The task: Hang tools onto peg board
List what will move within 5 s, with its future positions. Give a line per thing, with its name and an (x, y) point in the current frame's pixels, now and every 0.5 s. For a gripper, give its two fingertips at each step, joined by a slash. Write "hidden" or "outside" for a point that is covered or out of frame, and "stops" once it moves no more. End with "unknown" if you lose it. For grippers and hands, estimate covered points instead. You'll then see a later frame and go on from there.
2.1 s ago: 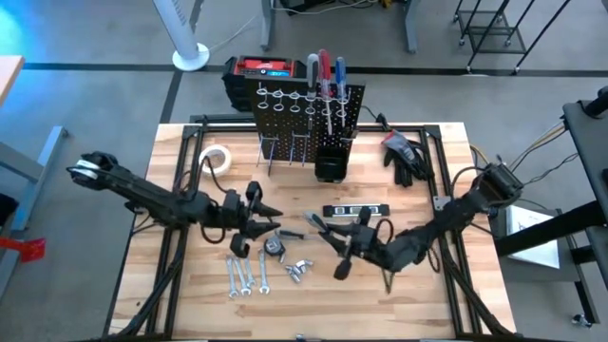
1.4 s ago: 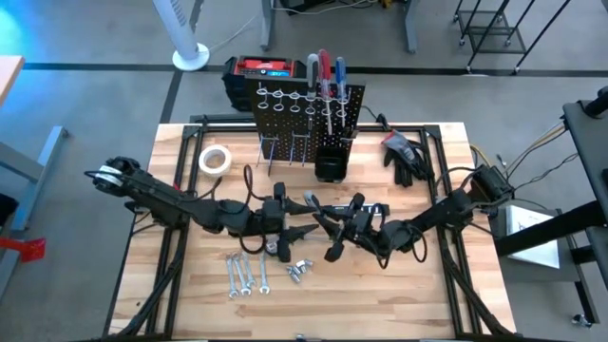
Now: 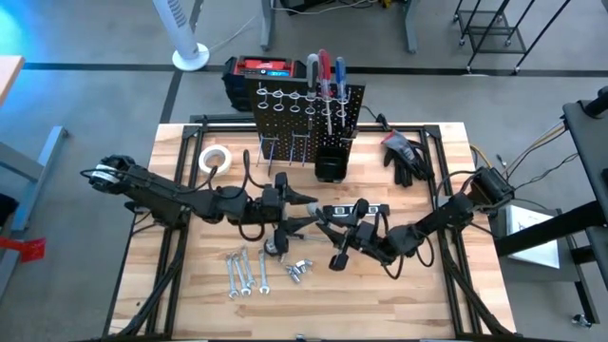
grey and black screwdriver: (319, 216) (321, 213) (315, 200) (278, 124) (277, 91) (284, 68) (288, 60) (287, 63) (290, 69) (294, 82) (295, 87)
robot's left gripper: (318, 202)/(319, 217) (321, 205)/(321, 213) (311, 188)/(311, 195) (265, 104)/(268, 112) (269, 70)/(273, 77) (279, 46)/(283, 53) (280, 45)/(285, 51) (278, 49)/(283, 54) (281, 54)/(285, 58) (294, 69)/(298, 73) (285, 64)/(293, 73)
robot's right gripper: (318, 222)/(320, 217) (316, 217)/(318, 212) (316, 218)/(325, 203) (316, 220)/(324, 207) (316, 222)/(323, 209) stops

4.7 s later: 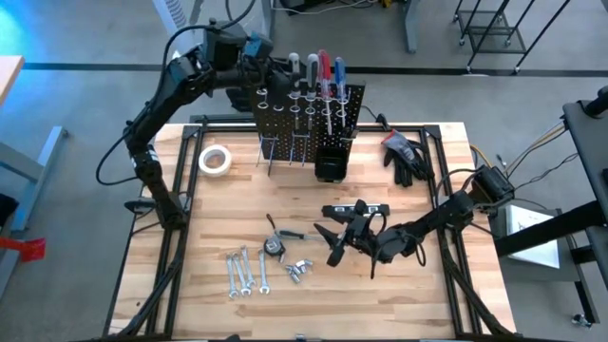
grey and black screwdriver: (298, 236) (298, 236) (298, 236) (298, 236) (298, 236) (294, 232) (295, 227) (293, 224) (285, 226) (279, 216) (260, 171)
robot's left gripper: (292, 68)/(299, 75) (272, 59)/(279, 69) (249, 131)/(254, 143) (253, 198)/(256, 209) (254, 198)/(258, 207) (252, 193)/(258, 202) (258, 200)/(262, 209) (271, 211)/(273, 228) (281, 212)/(286, 226) (283, 214)/(285, 222) (251, 152)/(255, 159)
robot's right gripper: (315, 223)/(322, 211) (315, 226)/(322, 215) (299, 250)/(302, 238) (288, 240)/(293, 228) (295, 238)/(297, 233) (287, 231)/(289, 227) (288, 222)/(289, 218) (285, 227)/(286, 223) (282, 229)/(282, 224) (282, 229)/(283, 222) (284, 237)/(290, 223)

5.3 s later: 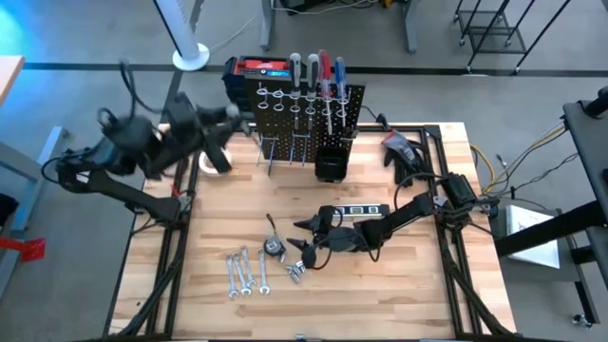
grey and black screwdriver: (245, 126) (250, 87) (256, 56) (262, 56) (267, 66) (272, 76) (275, 82) stops
robot's left gripper: (237, 104)/(242, 111) (242, 53)/(248, 60) (250, 28)/(256, 34) (254, 28)/(260, 34) (263, 37)/(268, 42) (272, 44)/(277, 49) (268, 50)/(278, 60) (254, 40)/(268, 60) (268, 105)/(276, 125) (274, 184)/(277, 201) (277, 201)/(282, 216)
robot's right gripper: (287, 238)/(294, 224) (290, 239)/(296, 225) (291, 237)/(297, 224) (291, 237)/(297, 224) (291, 236)/(297, 223) (291, 236)/(298, 223) (291, 236)/(298, 223) (291, 232)/(297, 219) (323, 210)/(323, 209) (348, 225)/(350, 213) (353, 217)/(356, 199)

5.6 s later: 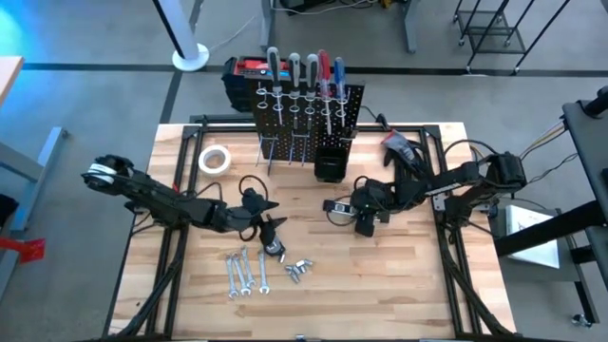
black and silver spirit level: (356, 211) (354, 214) (351, 216) (342, 219) (333, 222) (329, 222) (325, 222) (303, 209) (299, 202) (304, 209) (302, 218)
robot's left gripper: (280, 204)/(287, 217) (293, 213)/(298, 226) (313, 211)/(318, 225) (315, 204)/(322, 220) (316, 206)/(322, 222) (321, 204)/(327, 220) (328, 214)/(329, 217) (306, 205)/(307, 207) (299, 199)/(300, 200) (310, 202)/(310, 204) (306, 216)/(305, 219)
robot's right gripper: (356, 219)/(358, 210) (350, 218)/(355, 210) (344, 215)/(352, 208) (329, 227)/(338, 220) (326, 225)/(335, 218) (324, 225)/(333, 218) (323, 225)/(332, 218) (313, 242)/(326, 226) (310, 241)/(319, 229) (307, 234)/(315, 223) (305, 240)/(310, 229)

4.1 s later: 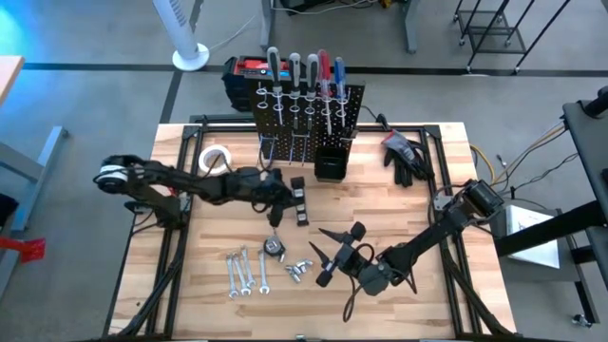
black and silver spirit level: (300, 201) (305, 211) (301, 219) (303, 214) (301, 199) (303, 194) (302, 194) (300, 194) (303, 200) (308, 200) (314, 197)
robot's left gripper: (302, 200)/(302, 202) (310, 208)/(309, 211) (305, 218)/(304, 220) (306, 213)/(305, 215) (303, 203)/(302, 211) (267, 179)/(272, 189) (264, 179)/(269, 190) (264, 193)/(266, 206) (255, 181)/(259, 193) stops
robot's right gripper: (310, 241)/(319, 229) (300, 243)/(305, 231) (309, 233)/(315, 222) (299, 225)/(304, 214) (296, 210)/(297, 208) (299, 202)/(300, 200) (299, 203)/(300, 201) (292, 210)/(292, 209) (298, 218)/(299, 217) (295, 207)/(296, 206) (294, 203)/(295, 202)

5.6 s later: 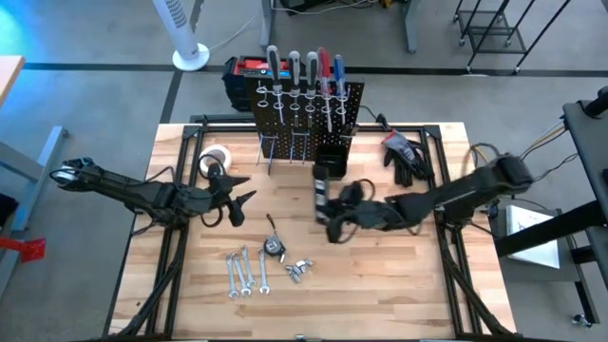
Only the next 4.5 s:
black and silver spirit level: (321, 195) (315, 198) (309, 202) (304, 205) (304, 203) (305, 205) (307, 208) (304, 209) (301, 199) (298, 190)
robot's left gripper: (250, 179)/(256, 190) (262, 196)/(262, 209) (288, 210)/(288, 225) (300, 215)/(300, 230) (297, 213)/(297, 228) (300, 210)/(300, 228) (307, 211)/(308, 229) (309, 214)/(309, 229) (309, 220)/(309, 224) (306, 214)/(306, 216)
robot's right gripper: (314, 205)/(316, 204) (320, 204)/(320, 202) (298, 217)/(298, 215) (300, 212)/(300, 210) (300, 210)/(300, 207) (300, 216)/(300, 213) (301, 218)/(301, 215) (300, 218)/(300, 215) (300, 216)/(300, 213) (305, 225)/(306, 211)

